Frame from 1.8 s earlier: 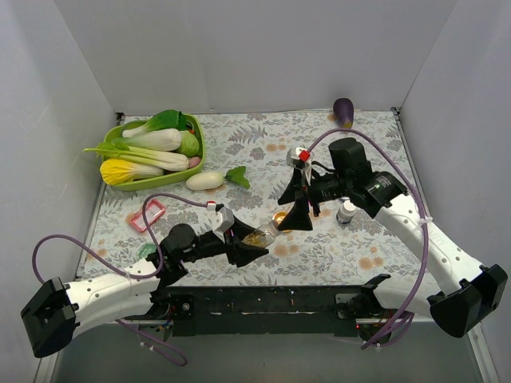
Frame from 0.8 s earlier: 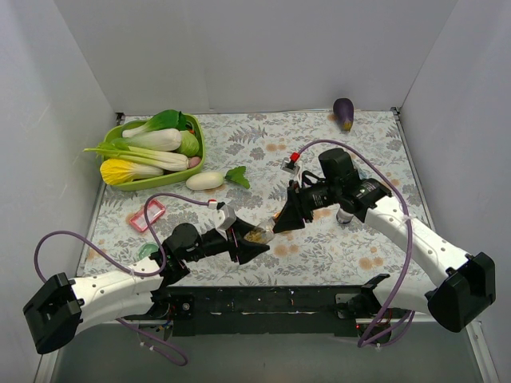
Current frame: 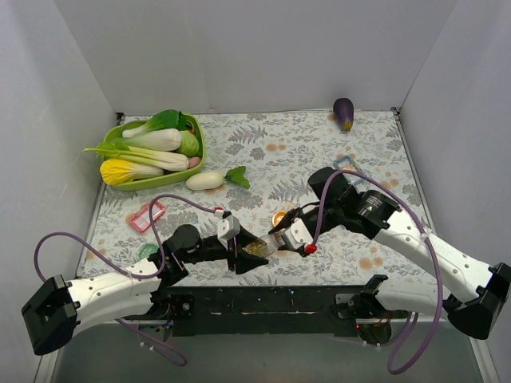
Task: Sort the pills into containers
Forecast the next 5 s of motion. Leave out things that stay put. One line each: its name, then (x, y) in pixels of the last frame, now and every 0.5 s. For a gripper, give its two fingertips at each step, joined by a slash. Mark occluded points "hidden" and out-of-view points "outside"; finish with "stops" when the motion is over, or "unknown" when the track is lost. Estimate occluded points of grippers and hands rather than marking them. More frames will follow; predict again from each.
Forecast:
clear bottle of yellow pills: (262, 246) (258, 242) (256, 243) (255, 243) (257, 241) (259, 236) (258, 234) (256, 232) (255, 235) (257, 239) (256, 239)
gold bottle cap: (276, 239) (271, 235) (269, 233) (268, 233) (269, 232) (271, 230) (270, 227) (269, 224) (268, 227) (269, 232) (269, 231)
robot's left gripper: (266, 244)/(268, 259) (260, 242)/(264, 256) (260, 241)/(264, 255) (260, 241)/(264, 255) (260, 238)/(264, 251) (262, 236)/(264, 249) (260, 235)/(263, 248) (259, 232)/(263, 245) (260, 234)/(263, 247) (261, 242)/(262, 256) (260, 241)/(261, 255)
robot's right gripper: (277, 250)/(267, 233) (270, 256)/(267, 226) (265, 241)/(274, 232) (265, 236)/(268, 232) (266, 236)/(262, 225) (276, 240)/(261, 212) (268, 240)/(270, 218) (264, 230)/(269, 223) (266, 233)/(263, 222) (275, 248)/(259, 227) (269, 246)/(266, 212)

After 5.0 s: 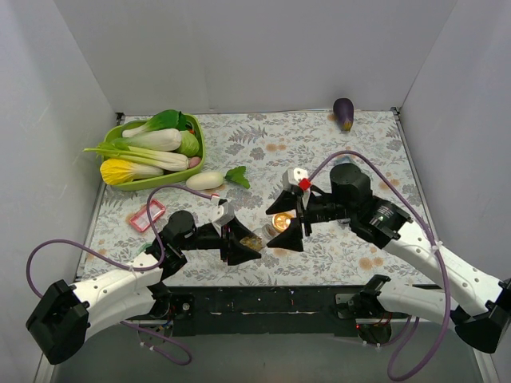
gold bottle cap: (269, 231) (267, 231) (270, 236) (272, 241) (273, 240) (271, 234) (271, 233) (270, 231) (269, 233) (270, 230) (279, 231)
robot's left gripper: (260, 241)/(261, 255) (260, 241)/(261, 254) (261, 243)/(261, 257) (263, 247)/(262, 261) (264, 251)/(262, 265) (263, 245)/(263, 258) stops
robot's right gripper: (266, 243)/(266, 213) (261, 238)/(268, 225) (263, 239)/(262, 228) (271, 246)/(261, 236) (276, 251)/(265, 244) (270, 252)/(263, 217) (262, 229)/(273, 216) (262, 235)/(270, 224) (265, 237)/(266, 230) (267, 243)/(257, 231) (276, 242)/(266, 230)

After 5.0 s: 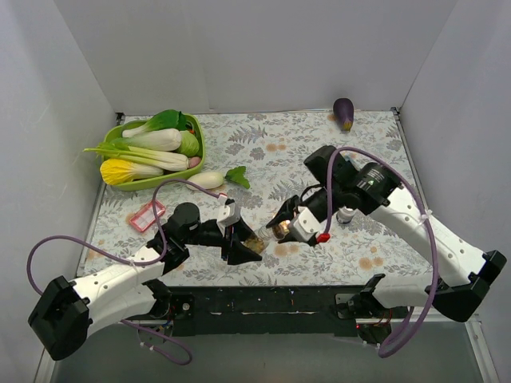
clear bottle of yellow pills: (255, 242) (240, 192) (224, 143) (242, 180) (255, 224) (256, 225) (257, 225) (259, 226) (262, 227) (265, 227) (267, 227)
gold bottle cap: (279, 231) (307, 199) (334, 168) (336, 171) (335, 177) (335, 180) (336, 183) stops
robot's left gripper: (262, 243)/(262, 257) (246, 153)/(253, 162) (234, 138)/(242, 154) (248, 188)/(253, 205) (258, 223)/(262, 237) (261, 229)/(267, 240) (262, 233)/(268, 242) stops
robot's right gripper: (276, 240)/(267, 227) (311, 164)/(316, 153) (324, 171)/(331, 162) (328, 175)/(335, 167) (325, 182)/(331, 174) (326, 187)/(332, 179) stops

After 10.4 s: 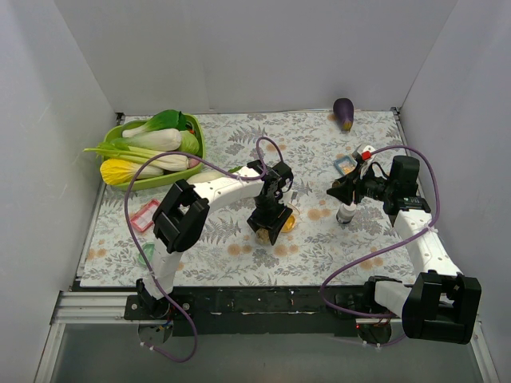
gold bottle cap: (336, 185) (336, 185) (336, 185) (336, 185) (336, 185) (336, 185) (336, 185) (336, 185) (325, 191) (306, 202) (290, 211)
robot's left gripper: (261, 239)/(273, 244) (262, 237)/(274, 243) (263, 238)/(275, 243) (262, 237)/(275, 241) (259, 238)/(271, 244) (259, 239)/(270, 244) (258, 238)/(269, 244) (258, 238)/(267, 245) (256, 235)/(263, 246) (265, 224)/(270, 238) (271, 230)/(274, 245)
robot's right gripper: (328, 189)/(334, 181) (328, 189)/(334, 181) (328, 189)/(334, 181) (328, 189)/(334, 181) (328, 189)/(334, 181) (328, 189)/(334, 181) (328, 189)/(334, 181) (328, 189)/(334, 181) (325, 195)/(329, 187) (300, 210)/(296, 197) (286, 222)/(280, 208)

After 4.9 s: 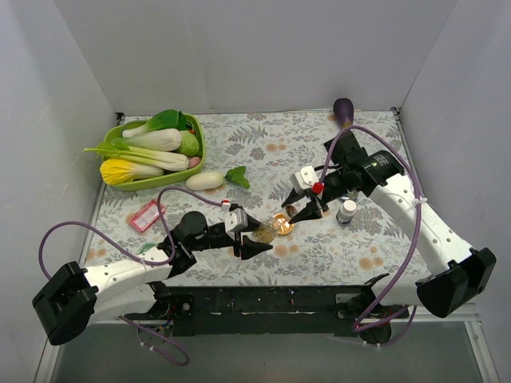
gold bottle cap: (291, 211) (283, 219) stops
robot's right gripper: (287, 221)/(281, 207) (281, 230)/(274, 217) (278, 233)/(272, 220) (279, 231)/(274, 219) (279, 235)/(274, 222) (277, 235)/(272, 223) (279, 238)/(272, 218) (281, 240)/(271, 215) (293, 235)/(283, 207) (284, 235)/(269, 209) (280, 237)/(270, 221)

